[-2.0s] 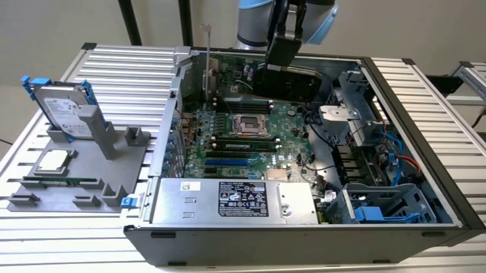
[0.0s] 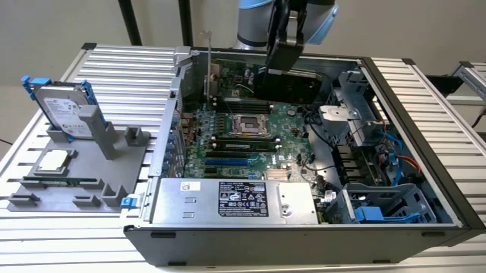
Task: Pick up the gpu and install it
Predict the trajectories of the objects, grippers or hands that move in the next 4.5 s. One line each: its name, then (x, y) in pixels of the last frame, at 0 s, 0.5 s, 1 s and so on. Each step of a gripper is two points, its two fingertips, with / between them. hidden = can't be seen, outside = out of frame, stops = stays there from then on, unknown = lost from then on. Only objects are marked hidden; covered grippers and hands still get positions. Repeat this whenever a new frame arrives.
graphics card: (263, 80) (263, 81) (263, 81) (263, 82) (263, 83) (264, 85) (264, 87) stops
black two-finger gripper: (273, 83)/(275, 77) (273, 84)/(275, 77) (273, 84)/(275, 78) (273, 85)/(275, 78) (273, 86)/(275, 80) (274, 88)/(275, 82) (274, 90)/(276, 83) (274, 92)/(276, 85) stops

